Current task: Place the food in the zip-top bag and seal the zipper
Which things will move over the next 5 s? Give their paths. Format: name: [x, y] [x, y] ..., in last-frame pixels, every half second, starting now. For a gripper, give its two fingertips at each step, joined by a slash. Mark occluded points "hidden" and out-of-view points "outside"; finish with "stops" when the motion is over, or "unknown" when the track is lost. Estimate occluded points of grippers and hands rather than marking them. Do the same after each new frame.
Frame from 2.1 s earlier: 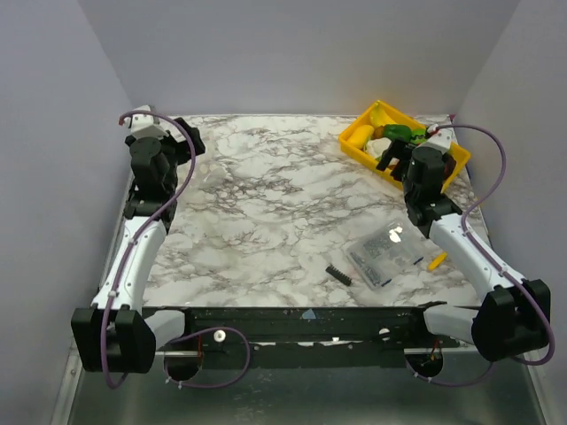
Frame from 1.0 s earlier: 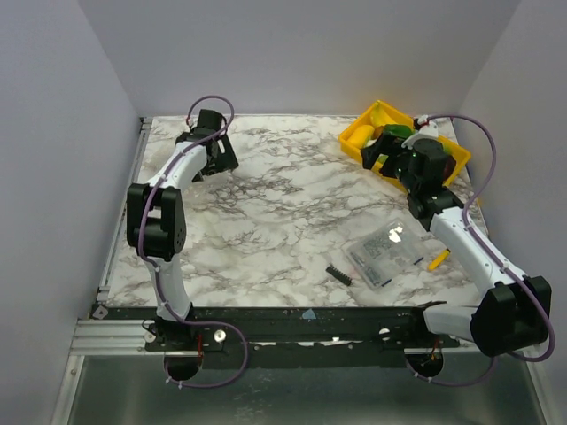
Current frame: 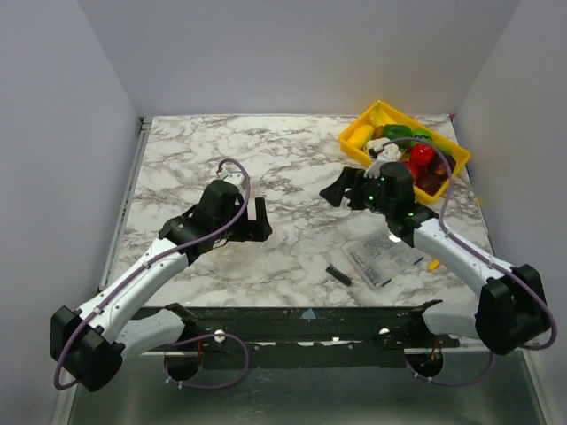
clear zip-top bag: [243, 244] [244, 242] [248, 236] [260, 223] [281, 215] [298, 221] [301, 223] [297, 221] [287, 221] [238, 203] [236, 202]
robot's left gripper: [242, 229]/[271, 230] [225, 214]/[256, 214] [222, 215]/[253, 218] [217, 230]/[247, 230] [204, 207]/[237, 212] [228, 214]/[247, 218] [246, 219]/[258, 221] [264, 226]/[273, 229] [262, 227]/[262, 227] [226, 204]/[226, 204] [247, 205]/[247, 205]
robot's right gripper: [321, 192]/[342, 194] [270, 197]/[289, 200] [247, 193]/[260, 195] [260, 195]/[260, 195] [267, 182]/[267, 182] [283, 197]/[283, 197] [285, 201]/[285, 201] [278, 190]/[278, 190] [273, 191]/[276, 186] [268, 180]/[291, 185] [256, 192]/[275, 197]

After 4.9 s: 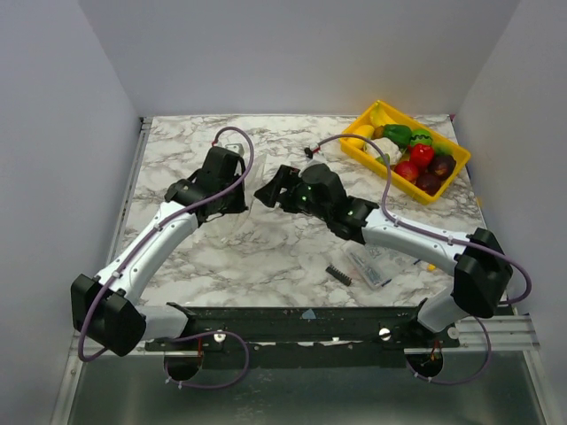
robot's left gripper: [244, 205]/[244, 205] [250, 202]/[250, 202] [243, 200]/[252, 199] [245, 194]/[245, 194] [230, 174]/[230, 174] [248, 187]/[248, 187] [246, 193]/[246, 193] [246, 191]/[246, 191] [246, 190]/[246, 190] [251, 192]/[251, 192] [251, 192]/[251, 192]
robot's right gripper: [256, 193]/[275, 197] [252, 193]/[258, 195] [256, 198]/[256, 198] [254, 198]/[254, 198] [259, 187]/[259, 187] [267, 205]/[267, 205] [272, 213]/[274, 213] [274, 193]/[298, 195] [351, 132]/[375, 147] [371, 142]/[398, 147] [371, 140]/[397, 145]

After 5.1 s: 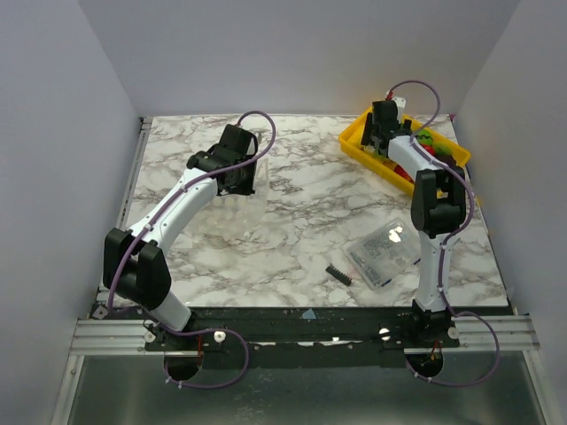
clear zip-top bag: [230, 203] [233, 202] [237, 201] [239, 204] [239, 206] [238, 208] [241, 208] [241, 208] [242, 209] [245, 213] [246, 213]
white cauliflower with green leaves: [383, 151] [381, 140] [378, 129] [315, 175] [286, 195] [286, 206] [268, 208] [269, 205] [272, 207] [265, 217] [259, 220]
robot's left gripper: [250, 192]/[250, 192] [253, 190]/[253, 190] [257, 192]/[257, 192] [263, 195]/[263, 195] [264, 194]/[264, 194] [269, 191]/[269, 191] stops
robot's right gripper: [372, 140]/[396, 145] [384, 144]/[386, 145] [386, 127]/[388, 128] [313, 169]/[315, 171] [289, 189]/[290, 191] [290, 201]/[292, 203] [269, 202]/[274, 200] [270, 197]/[277, 195] [268, 198]/[286, 196] [275, 199]/[301, 198] [289, 189]/[311, 190]

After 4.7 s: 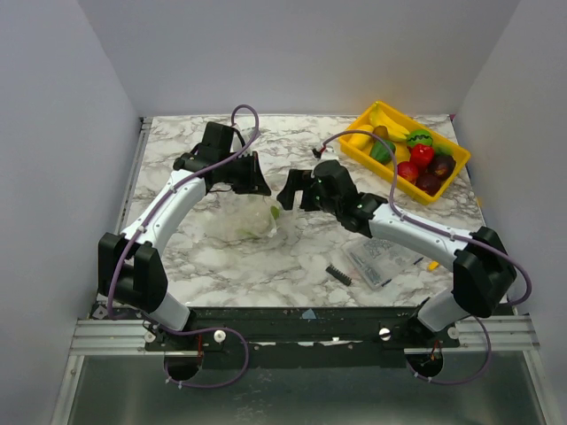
clear zip-top bag: [245, 213] [246, 213] [246, 213] [242, 207] [237, 201] [234, 198] [234, 204] [234, 203] [227, 193] [229, 192] [233, 195]
white cauliflower with green leaves: [258, 220] [260, 220] [260, 220] [248, 218] [236, 216] [228, 216] [232, 217] [232, 217] [223, 209] stops
robot's left gripper: [271, 192]/[271, 192] [271, 192]/[271, 192] [271, 192]/[271, 192] [251, 180]/[251, 180] [235, 194]/[235, 194] [225, 180]/[225, 180] [225, 185]/[225, 185] [231, 185]/[231, 185] [210, 171]/[210, 171] [233, 180]/[233, 180] [242, 185]/[242, 185]
robot's right gripper: [279, 195]/[305, 195] [290, 197]/[311, 198] [282, 199]/[283, 199] [258, 175]/[258, 175] [253, 177]/[253, 177] [249, 179]/[249, 179] [249, 194]/[261, 193] [261, 182]/[283, 180] [323, 151]/[344, 158] [366, 148]/[387, 158] [372, 146]/[396, 157]

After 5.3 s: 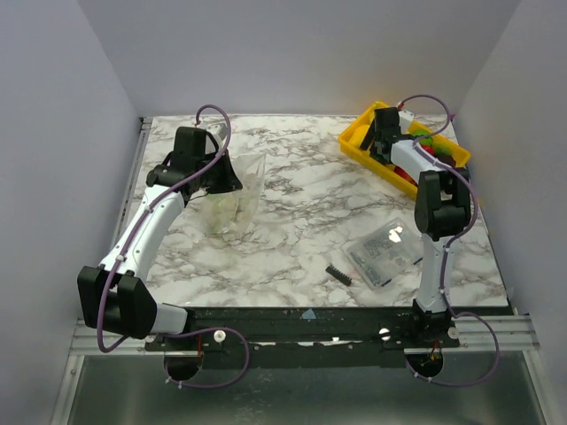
green bell pepper: [383, 151] [384, 149] [384, 147] [353, 151] [310, 167] [266, 183] [250, 188] [244, 193] [242, 206] stops
robot's right gripper: [370, 146]/[392, 158] [377, 150]/[392, 157] [383, 141]/[398, 150] [314, 165]/[326, 168] [266, 190]/[274, 189] [251, 188]/[262, 196] [242, 188]/[255, 195] [233, 185]/[247, 191] [236, 190]/[260, 194] [264, 182]/[289, 184] [272, 204]/[276, 205]

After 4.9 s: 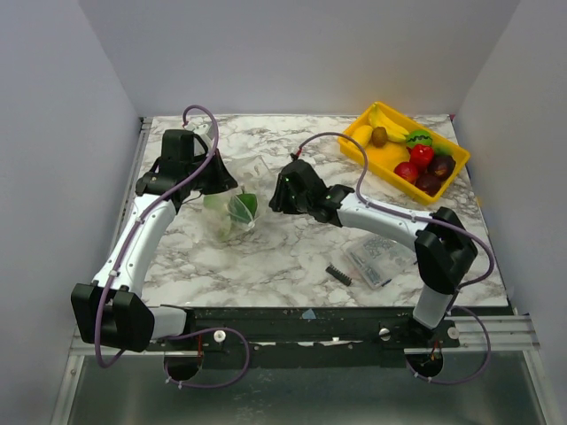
clear zip-top bag: [237, 200] [256, 202] [269, 202] [246, 198] [249, 199] [254, 197] [255, 197] [243, 190] [249, 191] [246, 192] [236, 197]
white cauliflower with green leaves: [222, 215] [264, 216] [286, 215] [244, 219] [257, 220] [266, 216] [269, 217] [249, 212] [261, 213] [257, 215] [240, 222]
green bell pepper: [243, 207] [256, 208] [263, 209] [243, 203] [242, 202] [243, 196] [253, 190] [243, 180] [246, 186] [239, 188] [226, 194]
robot's left gripper: [236, 183]/[236, 183] [236, 190]/[236, 190] [245, 207]/[245, 207] [236, 211]/[236, 211] [237, 203]/[237, 203] [235, 197]/[235, 197] [226, 192]/[226, 192] [224, 180]/[224, 180] [227, 186]/[227, 186] [226, 187]/[226, 187] [222, 184]/[222, 184]
robot's right gripper: [271, 203]/[280, 204] [254, 161]/[254, 161] [250, 189]/[250, 189] [258, 178]/[258, 178] [255, 171]/[255, 171] [251, 170]/[251, 170] [257, 185]/[257, 185] [254, 183]/[254, 183] [251, 181]/[266, 180] [299, 147]/[325, 147] [390, 145]/[412, 156]

